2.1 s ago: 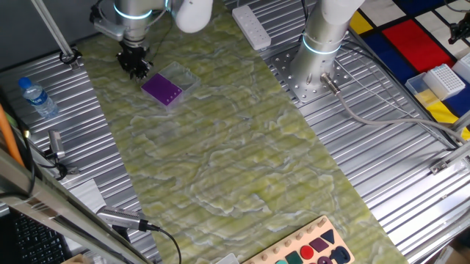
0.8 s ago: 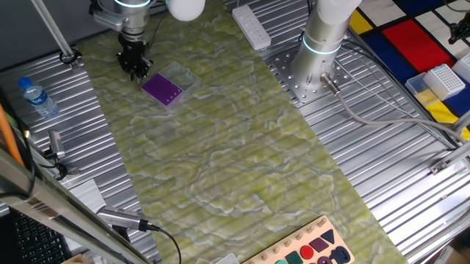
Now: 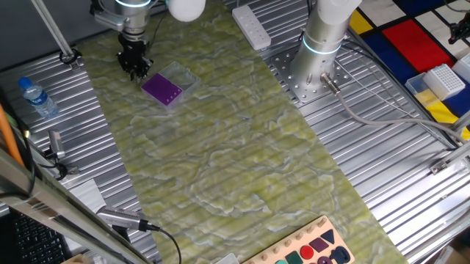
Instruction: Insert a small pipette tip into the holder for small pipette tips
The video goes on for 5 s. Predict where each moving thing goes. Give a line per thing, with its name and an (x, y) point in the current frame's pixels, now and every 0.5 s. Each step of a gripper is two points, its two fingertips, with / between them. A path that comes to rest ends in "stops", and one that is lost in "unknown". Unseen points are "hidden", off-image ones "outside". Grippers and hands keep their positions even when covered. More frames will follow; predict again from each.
gripper: (139, 83)/(134, 81) (139, 83)/(134, 81) (138, 83)/(133, 81) (137, 83)/(132, 81) (137, 83)/(132, 82) (137, 83)/(133, 82) (135, 83)/(134, 82) (135, 81)/(134, 81) (135, 77)/(134, 77) (136, 73)/(135, 73) (140, 72)/(139, 72)

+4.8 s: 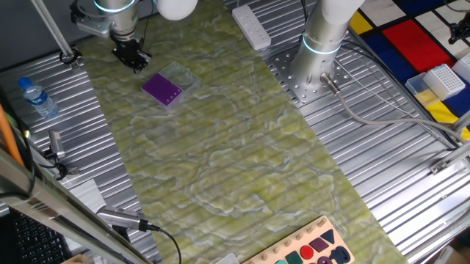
small clear pipette tip: (137, 75) (144, 75) (152, 74) (158, 75) (161, 75) (164, 76) hidden hidden hidden hidden hidden
gripper: (138, 73)/(137, 72) (146, 72)/(145, 72) (153, 72)/(153, 71) (158, 72)/(157, 72) stops

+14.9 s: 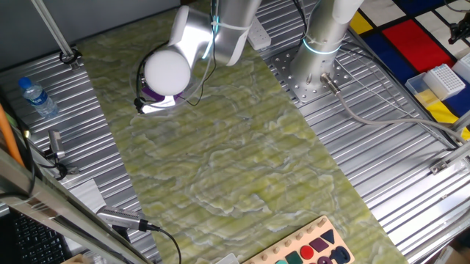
gripper: (161, 77)/(156, 78) (161, 76)/(155, 77) (160, 74)/(159, 74) (159, 76)/(159, 76) (156, 73)/(156, 73) (153, 70)/(153, 70) (152, 70)/(152, 70) (152, 70)/(152, 70) (153, 69)/(153, 69) (163, 83)/(163, 83) (168, 101)/(168, 101)

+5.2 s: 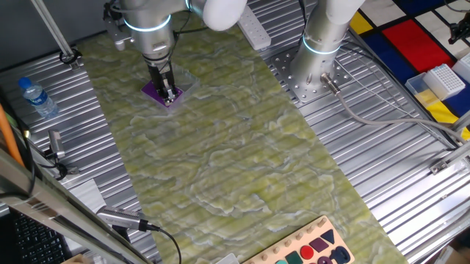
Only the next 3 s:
gripper: (169, 103)/(169, 103) (169, 103)/(169, 103) (169, 103)/(169, 103) (178, 113)/(178, 113) (192, 129)/(192, 129) (195, 129)/(195, 129) (195, 124)/(195, 124)

